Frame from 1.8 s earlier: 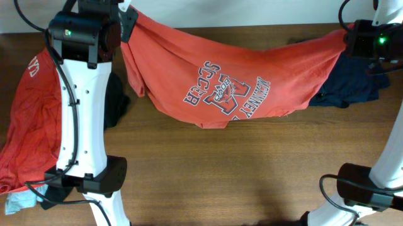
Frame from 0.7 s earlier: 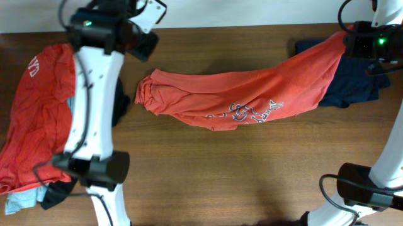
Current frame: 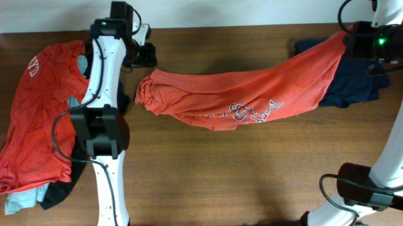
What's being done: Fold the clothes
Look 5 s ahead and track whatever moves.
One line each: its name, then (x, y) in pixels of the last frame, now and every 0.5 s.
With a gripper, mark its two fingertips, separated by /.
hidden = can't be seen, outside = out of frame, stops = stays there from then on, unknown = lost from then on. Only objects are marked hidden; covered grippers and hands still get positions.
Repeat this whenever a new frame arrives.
red soccer T-shirt: (242, 95) (242, 95) (242, 95) (240, 92) (227, 79) (217, 70) (217, 74) (218, 75) (223, 65) (221, 58) (218, 53)
robot's left gripper: (144, 66)/(158, 65) (151, 74)/(164, 73) (152, 77)/(163, 77) (158, 76)/(158, 76) (133, 27)/(133, 27) (121, 17)/(121, 17) (124, 26)/(124, 26) (124, 27)/(124, 27) (118, 14)/(118, 14) outside outside
robot's right gripper: (344, 39)/(345, 39) (344, 41)/(344, 41) (344, 41)/(344, 41) (344, 41)/(344, 41) (344, 41)/(344, 41) (343, 41)/(344, 41) (343, 42)/(344, 42) (343, 43)/(343, 43) (352, 28)/(352, 28) outside outside

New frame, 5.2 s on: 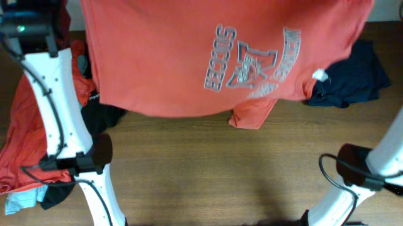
red soccer T-shirt: (217, 50) (220, 31) (224, 25) (227, 55) (227, 49) (211, 31) (201, 16) (209, 10) (198, 12) (199, 33) (217, 60)
robot's left gripper: outside outside outside (87, 39)/(87, 39) (74, 24)/(74, 24) outside outside outside outside outside outside
robot's right gripper: outside outside outside (336, 15)/(337, 15) outside outside outside outside outside outside outside

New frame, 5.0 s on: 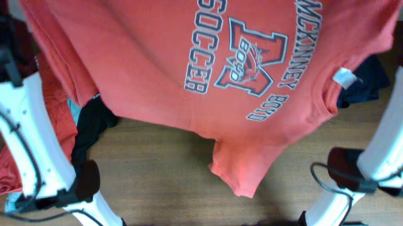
red soccer T-shirt: (217, 60) (208, 16) (205, 13) (214, 39) (224, 66) (224, 66) (213, 85) (213, 100) (213, 111) (213, 110) (213, 108)
robot's left gripper: outside outside outside (86, 17)/(86, 17) (93, 48)/(93, 48) (101, 65)/(101, 65) (96, 91)/(96, 91) (95, 123)/(95, 123) (105, 147)/(105, 147) (96, 134)/(96, 134) (95, 127)/(95, 127)
robot's right gripper: outside outside outside outside (324, 27)/(324, 27) (332, 41)/(332, 41) (324, 103)/(324, 103) (323, 147)/(324, 147) (316, 168)/(316, 168) (310, 144)/(310, 144) (308, 128)/(308, 128)

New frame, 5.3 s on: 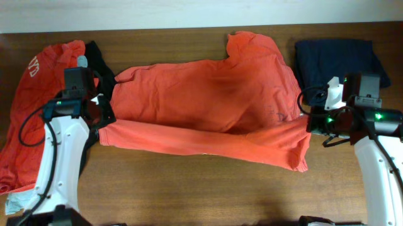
robot's left gripper: (98, 121)/(98, 121) (98, 113)/(98, 113) (101, 115)/(101, 115) (103, 114)/(103, 114) (96, 114)/(109, 109) (92, 110)/(112, 103) (95, 80)/(121, 75) (105, 64)/(129, 61) (116, 64)/(137, 63) (121, 70)/(139, 69) (132, 73)/(134, 73)
robot's right gripper: (312, 120)/(312, 120) (309, 106)/(310, 106) (306, 98)/(306, 98) (303, 96)/(303, 96) (298, 97)/(304, 98) (295, 95)/(308, 96) (299, 69)/(318, 70) (293, 72)/(312, 73) (291, 73)/(309, 74) stops

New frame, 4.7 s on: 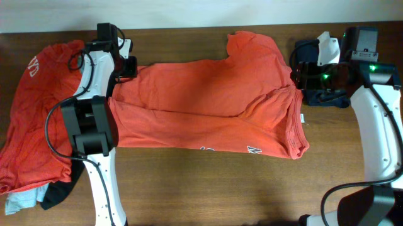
robot's left gripper: (126, 74)/(137, 73) (133, 71)/(133, 71) (128, 65)/(128, 65) (127, 85)/(138, 85) (128, 73)/(142, 75) (113, 86)/(127, 85) (126, 92)/(135, 91) (128, 92)/(135, 90) (141, 91)/(148, 89) (149, 92)/(156, 92) (126, 81)/(140, 81)

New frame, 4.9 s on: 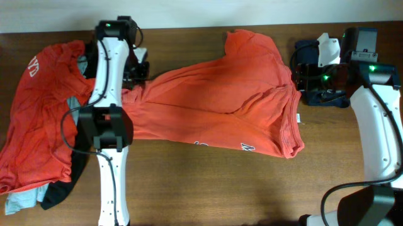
robot's left gripper: (134, 86)/(144, 86) (119, 86)/(133, 86) (116, 95)/(130, 94) (122, 94)/(135, 93) (131, 94)/(133, 94) (130, 78)/(130, 78) (123, 34)/(123, 34) (131, 34)/(131, 34) (132, 37)/(132, 37) stops
robot's right gripper: (292, 77)/(314, 77) (292, 77)/(315, 76) (292, 77)/(315, 76) (292, 77)/(314, 77) (291, 78)/(314, 78) (291, 75)/(314, 74) (290, 53)/(313, 51) (273, 40)/(292, 38) (259, 36)/(276, 35) (260, 28)/(277, 28) (261, 33)/(276, 33)

